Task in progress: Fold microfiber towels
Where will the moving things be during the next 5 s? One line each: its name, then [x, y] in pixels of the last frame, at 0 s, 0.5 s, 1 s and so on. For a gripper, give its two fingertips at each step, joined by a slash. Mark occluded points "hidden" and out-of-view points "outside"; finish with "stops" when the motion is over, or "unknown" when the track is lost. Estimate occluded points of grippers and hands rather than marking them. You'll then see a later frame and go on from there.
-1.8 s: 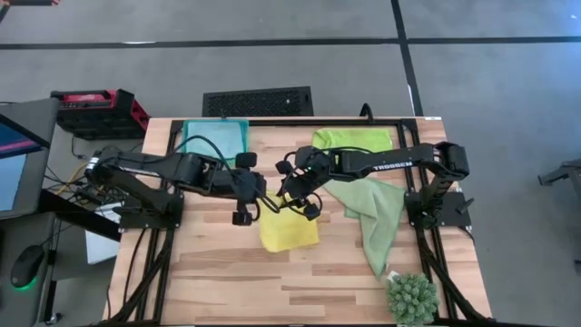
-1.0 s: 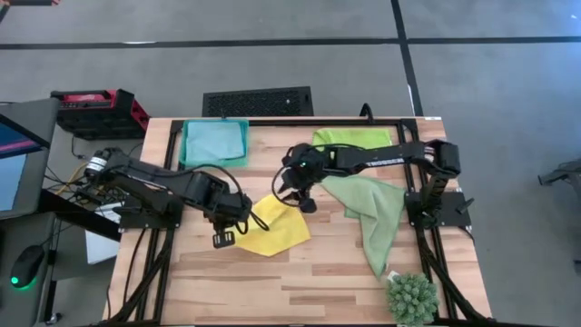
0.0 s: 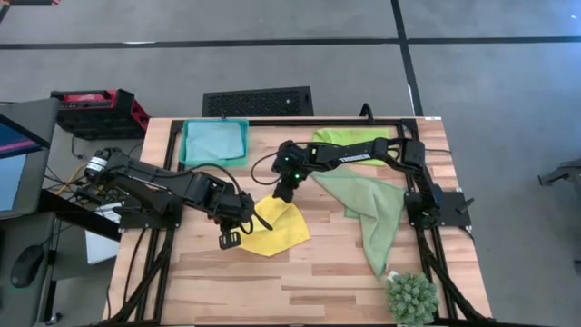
yellow microfiber towel: [270, 225] [270, 225] [270, 225] [270, 225] [270, 225] [269, 225] [268, 224] [268, 219] [274, 208] [280, 197] [285, 192]
robot's left gripper: [238, 225]/[238, 225] [238, 224]/[238, 224] [239, 224]/[239, 224] [241, 224]/[241, 224] [241, 224]/[241, 224] [241, 224]/[241, 224] [232, 225]/[232, 225] [216, 231]/[216, 231] [229, 187]/[229, 187] [239, 156]/[239, 156] [230, 206]/[230, 206]
robot's right gripper: [273, 198]/[275, 193] [274, 199]/[276, 194] [274, 198]/[276, 193] [276, 204]/[278, 199] [271, 204]/[271, 200] [267, 201]/[268, 197] [267, 196]/[267, 196] [278, 186]/[278, 186] [297, 162]/[297, 162] [305, 144]/[305, 144] [314, 194]/[314, 194]

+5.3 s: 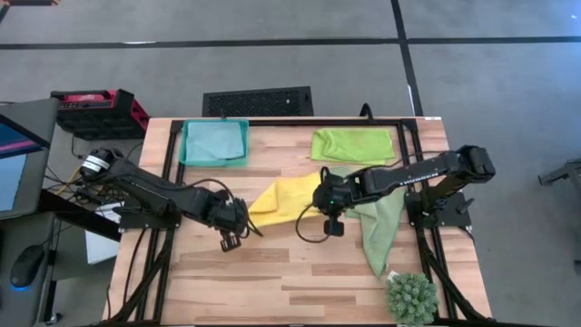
yellow microfiber towel: [288, 200] [287, 210] [287, 213] [287, 217] stops
robot's left gripper: [236, 225]/[236, 225] [239, 235]/[239, 235] [240, 238]/[240, 238] [239, 252]/[239, 258] [249, 240]/[250, 248] [261, 220]/[262, 228] [261, 212]/[262, 220] [260, 213]/[260, 221] [260, 213]/[260, 221] [262, 209]/[263, 217] [261, 207]/[261, 209]
robot's right gripper: [319, 211]/[319, 211] [321, 220]/[321, 220] stops

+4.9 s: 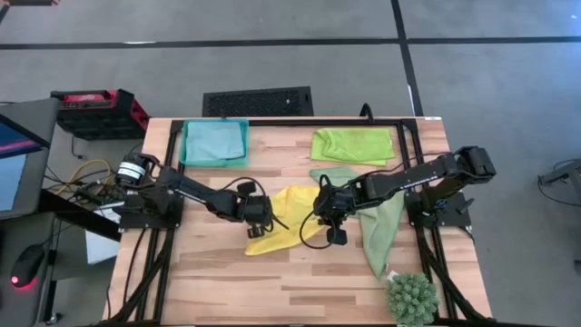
yellow microfiber towel: [287, 219] [286, 215] [286, 212] stops
robot's left gripper: [261, 206]/[262, 210] [263, 208]/[263, 208] [259, 195]/[259, 195] [255, 193]/[257, 194] [253, 189]/[258, 194] [258, 192]/[258, 193] [248, 191]/[248, 191] [248, 187]/[249, 188] [247, 181]/[251, 185] [258, 194]/[259, 200] [262, 194]/[262, 200]

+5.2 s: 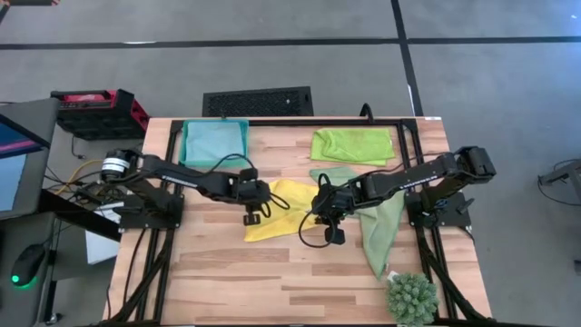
robot's left gripper: [263, 196]/[263, 202] [262, 193]/[262, 198] [262, 187]/[263, 193] [262, 188]/[262, 189] [254, 180]/[254, 180] [253, 176]/[253, 177] [249, 170]/[254, 173] [248, 158]/[252, 163] [245, 160]/[249, 166] [247, 179]/[252, 186] [251, 211]/[253, 220]

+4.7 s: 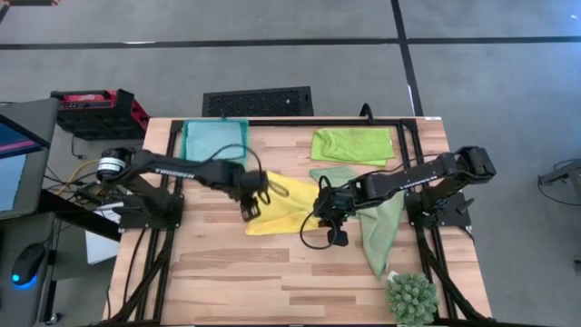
robot's left gripper: [251, 195]/[254, 203] [251, 212]/[253, 221] [250, 225]/[252, 234] [248, 226]/[249, 231] [253, 230]/[253, 230] [257, 229]/[257, 229] [257, 229]/[257, 229] [257, 229]/[257, 229] [257, 229]/[257, 229] [252, 228]/[252, 228] [253, 212]/[253, 212]
robot's right gripper: [319, 227]/[319, 226] [321, 232]/[320, 227] [320, 236]/[321, 225] [321, 239]/[321, 230] [324, 228]/[326, 220] [324, 224]/[329, 219] [323, 221]/[327, 218] [320, 225]/[325, 222] [318, 233]/[318, 233] [315, 224]/[315, 224] [327, 213]/[327, 213]

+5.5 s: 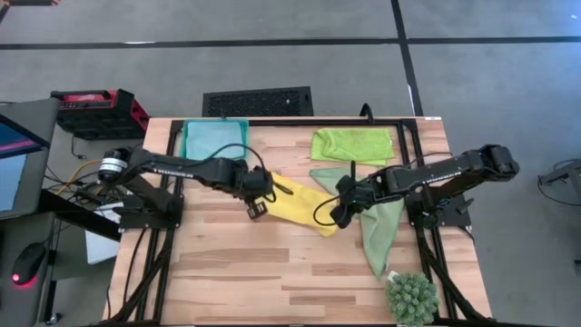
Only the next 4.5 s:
robot's left gripper: [257, 192]/[257, 192] [259, 190]/[259, 190] [261, 183]/[261, 183] [262, 177]/[265, 182] [262, 195]/[264, 204] [258, 203]/[256, 212] [256, 203]/[255, 212] [251, 204]/[251, 204] [250, 192]/[250, 192] [281, 198]/[281, 198]
robot's right gripper: [338, 209]/[338, 209] [337, 209]/[337, 209] [335, 209]/[336, 208] [332, 204]/[336, 201] [326, 202]/[334, 196] [319, 210]/[325, 203] [319, 210]/[324, 203] [320, 209]/[325, 203] [327, 206]/[331, 200] [329, 203]/[332, 197]

